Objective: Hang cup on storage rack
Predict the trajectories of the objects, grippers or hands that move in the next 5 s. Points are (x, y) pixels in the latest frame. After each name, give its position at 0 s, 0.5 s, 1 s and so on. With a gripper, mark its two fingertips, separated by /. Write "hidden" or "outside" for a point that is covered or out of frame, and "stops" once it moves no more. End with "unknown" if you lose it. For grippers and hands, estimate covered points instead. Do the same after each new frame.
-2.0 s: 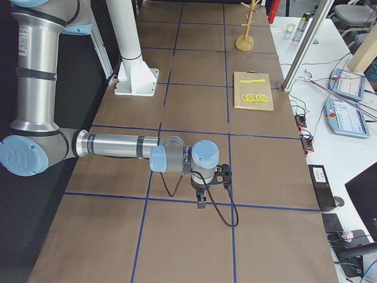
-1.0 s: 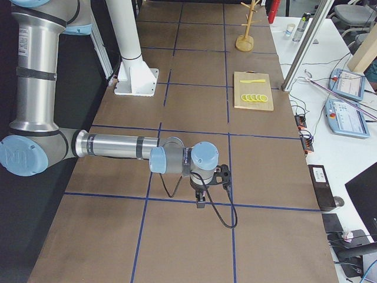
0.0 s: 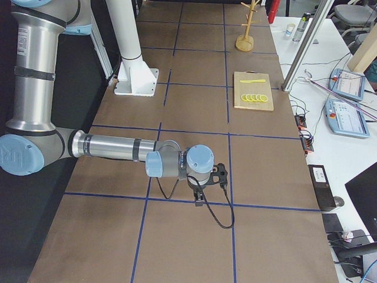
blue cup with yellow interior: hidden hidden hidden hidden (197, 159) (197, 159) (197, 156) (200, 133) (202, 102) (203, 95) (204, 87)
robot's right gripper: (195, 180)/(198, 200) (195, 178)/(198, 199) (200, 167)/(201, 185) (201, 149)/(201, 166) (200, 149)/(200, 166) (198, 155)/(198, 167) (197, 160)/(197, 161) (201, 139)/(201, 139) (203, 100)/(203, 101) (204, 82)/(204, 83) (205, 81)/(205, 82)

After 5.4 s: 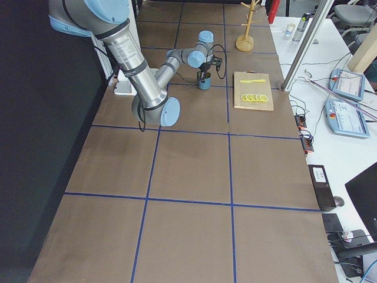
robot's left gripper: outside/(207, 0) outside/(207, 0) outside/(207, 0) outside/(208, 1) (212, 9)/(208, 11) (215, 25)/(208, 28) (219, 45)/(210, 47) (213, 58)/(204, 61) (205, 67)/(195, 69) (201, 72)/(191, 75) (200, 75)/(191, 79)
robot's right gripper: (203, 82)/(203, 82) (204, 80)/(202, 85) (204, 75)/(202, 85) (206, 75)/(203, 85) (209, 88)/(208, 101) (210, 114)/(209, 129) (210, 135)/(210, 151) (211, 152)/(210, 169) (208, 159)/(206, 177) stops

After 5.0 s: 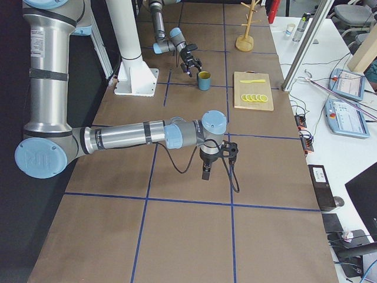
blue cup with yellow interior: (204, 81) (204, 81) (204, 81) (204, 80) (205, 79) (213, 68) (222, 57) (230, 46) (238, 36) (246, 27) (251, 20)
robot's left gripper: (200, 75)/(191, 79) (200, 76)/(193, 80) (201, 77)/(194, 80) (199, 78)/(195, 80) (198, 79)/(196, 80) (206, 70)/(204, 71) (215, 59)/(214, 59) (222, 48)/(221, 48) (229, 37)/(230, 36) (239, 28)/(240, 25) (245, 19)/(246, 17)

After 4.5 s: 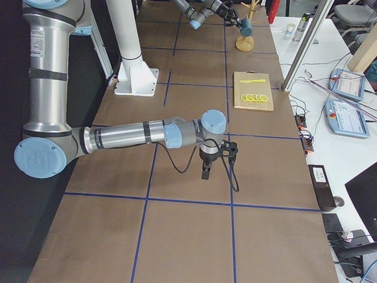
blue cup with yellow interior: (246, 27) (250, 20) (253, 17) (256, 14) (258, 12) (256, 14) stops
robot's left gripper: (238, 28)/(239, 26) (244, 20)/(246, 17) (250, 13)/(252, 10) (253, 12)/(254, 9) (251, 12)/(253, 9) (250, 13)/(251, 11) (249, 14)/(250, 12) (249, 14)/(250, 12) (248, 15)/(249, 12) (247, 15)/(249, 12) (245, 17)/(249, 9)

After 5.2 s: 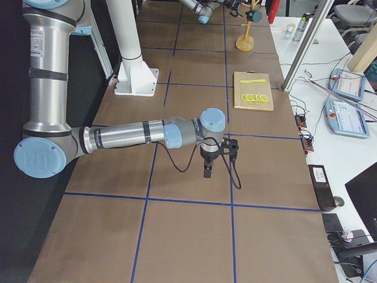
robot's left gripper: (242, 18)/(248, 7) (235, 20)/(241, 10) (229, 18)/(231, 15) (230, 9)/(230, 13) (228, 3)/(228, 7) outside/(220, 1) outside/(206, 3) outside/(200, 2) stops
robot's right gripper: (209, 158)/(207, 176) (209, 157)/(207, 175) (210, 157)/(208, 174) (210, 160)/(209, 178) (202, 172)/(202, 191) (201, 173)/(200, 193) (202, 172)/(201, 192) (201, 173)/(200, 192) (197, 175)/(198, 194) (196, 174)/(196, 194) (195, 175)/(195, 195)

